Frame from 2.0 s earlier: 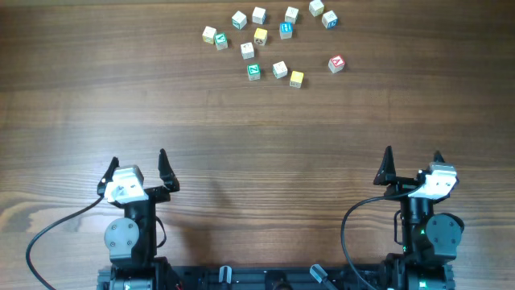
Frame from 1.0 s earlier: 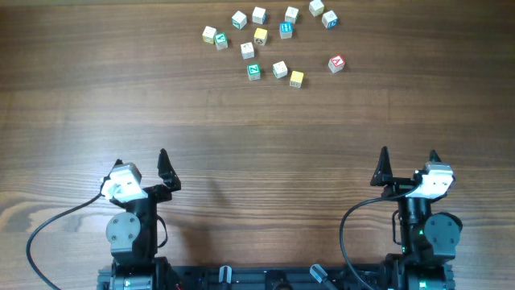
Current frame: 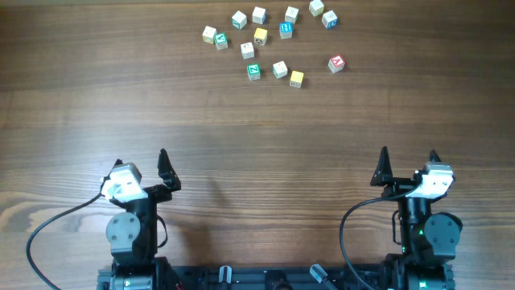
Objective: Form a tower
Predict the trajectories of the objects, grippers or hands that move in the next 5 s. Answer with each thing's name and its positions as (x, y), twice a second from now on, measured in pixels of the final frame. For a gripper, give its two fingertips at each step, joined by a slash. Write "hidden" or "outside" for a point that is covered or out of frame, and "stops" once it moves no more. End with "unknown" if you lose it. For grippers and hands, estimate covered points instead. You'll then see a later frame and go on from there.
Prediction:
robot's left gripper: (121, 161)/(162, 151) (120, 161)/(161, 151) (120, 160)/(161, 150) (102, 149)/(148, 139) (85, 88)/(142, 88) outside (254, 42)/(287, 47) (232, 70)/(265, 63) (249, 80)/(253, 79) (291, 88)/(297, 88) (339, 131)/(345, 132)

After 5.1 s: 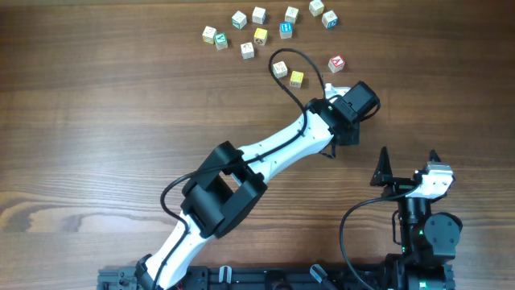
white picture block: (280, 69) (280, 69) (280, 69) hidden hidden hidden hidden (337, 145) hidden hidden hidden
robot's left gripper: (337, 132)/(344, 132) (338, 139)/(349, 137) (335, 142)/(356, 139) (276, 46)/(312, 39) (262, 67)/(293, 60) (270, 73)/(274, 72) (328, 107)/(334, 108) (339, 138)/(345, 140) (344, 149)/(350, 151) (351, 151)/(358, 153) (349, 149)/(364, 155)

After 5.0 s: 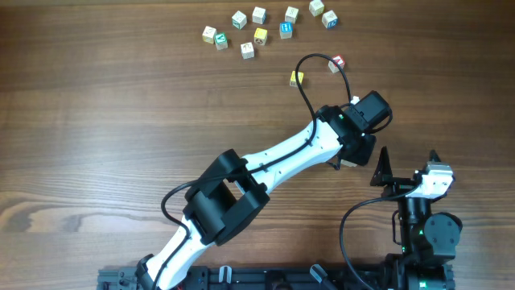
robot's left gripper: (349, 149)/(364, 155) (353, 150)/(361, 152) (353, 148)/(360, 151) (350, 145)/(358, 148) (342, 140)/(362, 148) (302, 42)/(342, 47) (170, 31)/(207, 22) (87, 50)/(127, 20) (84, 90)/(127, 61) (81, 98)/(125, 68) (81, 98)/(125, 68)
robot's right gripper: (384, 148)/(429, 151) (384, 148)/(429, 151) (384, 148)/(429, 151) (384, 148)/(429, 151) (384, 148)/(429, 151) (384, 148)/(429, 151) (384, 148)/(429, 151) (403, 137)/(400, 147) (383, 52)/(412, 75) (305, 47)/(338, 41) (323, 66)/(348, 59)

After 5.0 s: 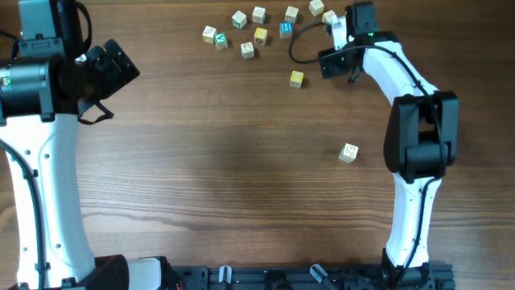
robot's right gripper: (323, 66)/(348, 59) (332, 62)/(341, 62) (374, 115)/(386, 121) (347, 142)/(357, 146) (350, 141)/(362, 145) (343, 148)/(354, 151) (344, 147)/(354, 149) (344, 146)/(365, 153) (327, 139)/(361, 159) (327, 140)/(358, 161) (336, 143)/(357, 158)

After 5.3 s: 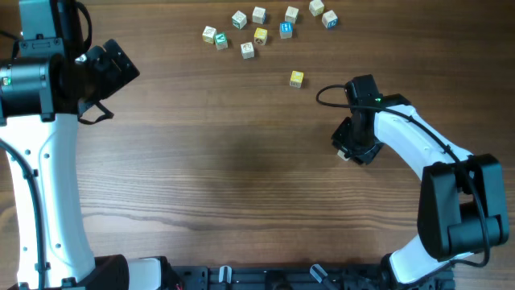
green Z letter block: (345, 153) hidden (352, 150) stops
white picture block: (346, 151) (344, 139) hidden hidden (357, 143) stops
red A letter block: hidden hidden hidden hidden (362, 140) (383, 153) (393, 160) (394, 158) (394, 156) (374, 133) hidden
robot's right gripper: (341, 148)/(352, 157) (341, 139)/(351, 141) (349, 151)/(359, 150) (337, 148)/(364, 147) (331, 147)/(366, 148) (362, 139)/(386, 169) (392, 109)/(408, 149) (388, 139)/(404, 168) (389, 161)/(395, 169) (370, 129)/(376, 138) (358, 136)/(364, 145)

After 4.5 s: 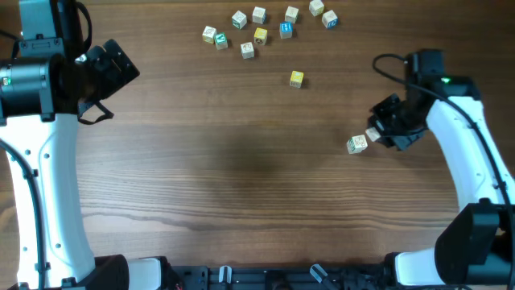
red A letter block: (374, 133) hidden hidden hidden (361, 137) (360, 139) hidden hidden hidden hidden hidden
robot's right gripper: (370, 129)/(376, 138) (358, 136)/(364, 145) (355, 133)/(362, 144) (342, 117)/(375, 140) (340, 132)/(377, 129) (337, 144)/(369, 140) (339, 147)/(367, 144) (345, 148)/(362, 146) (349, 147)/(359, 146) (353, 147)/(363, 146) (345, 144)/(367, 142)

